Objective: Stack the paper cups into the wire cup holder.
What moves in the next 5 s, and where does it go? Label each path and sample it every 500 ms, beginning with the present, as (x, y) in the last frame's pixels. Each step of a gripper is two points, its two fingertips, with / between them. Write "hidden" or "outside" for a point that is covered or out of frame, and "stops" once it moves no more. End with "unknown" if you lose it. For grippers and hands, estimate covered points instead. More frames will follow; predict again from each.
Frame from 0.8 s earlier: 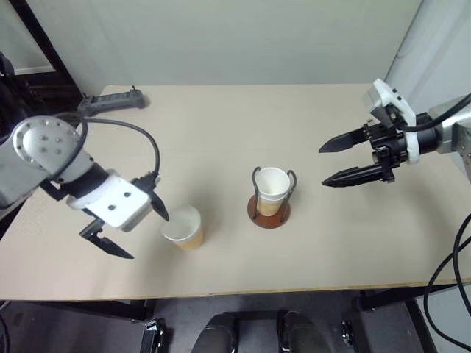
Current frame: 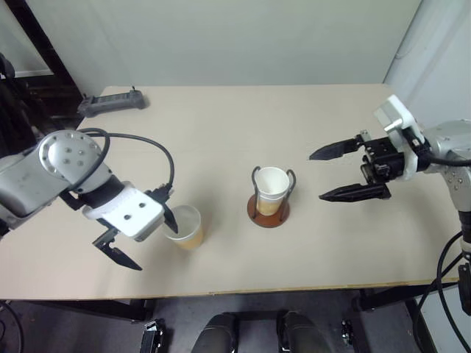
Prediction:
white and tan paper cup: (184, 227) (182, 227) (178, 224) (176, 222) (174, 219) (192, 163) (203, 144) (225, 139) (257, 131) (275, 139) (295, 131)
left gripper: (177, 233)/(142, 269) (164, 232)/(129, 265) (166, 233)/(132, 263) (169, 226)/(148, 247) (171, 220)/(165, 232) (190, 166)/(186, 176) (202, 148)/(198, 159) (223, 143)/(219, 154) (254, 136)/(250, 147) (272, 143)/(267, 154) (291, 136)/(284, 147)
right gripper: (309, 159)/(319, 197) (307, 160)/(318, 199) (305, 161)/(317, 201) (305, 162)/(318, 203) (305, 163)/(318, 204) (307, 162)/(319, 204) (308, 162)/(320, 203) (311, 161)/(322, 202) (316, 159)/(327, 200) (327, 152)/(335, 190) (330, 152)/(338, 190)

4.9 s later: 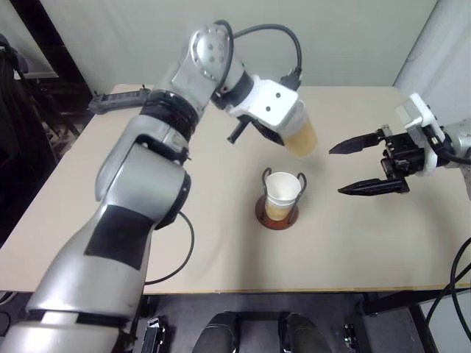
white and tan paper cup: (295, 129) (292, 139) (287, 150) (285, 160) (283, 163) (285, 169) (280, 170) (282, 189) (277, 189) stops
left gripper: (291, 135)/(285, 146) (289, 144)/(282, 154) (284, 155)/(276, 164) (282, 165)/(273, 174) (280, 167)/(271, 176) (282, 172)/(273, 180) (276, 173)/(267, 180) (297, 155)/(261, 177) (245, 107)/(245, 139) (180, 133)/(200, 146) (160, 136)/(187, 143)
right gripper: (329, 152)/(337, 190) (332, 152)/(340, 190) (334, 152)/(342, 190) (331, 152)/(340, 190) (330, 153)/(339, 191) (328, 154)/(336, 193) (328, 154)/(336, 193) (328, 157)/(336, 195) (338, 158)/(336, 187) (348, 162)/(337, 182) (352, 162)/(336, 174)

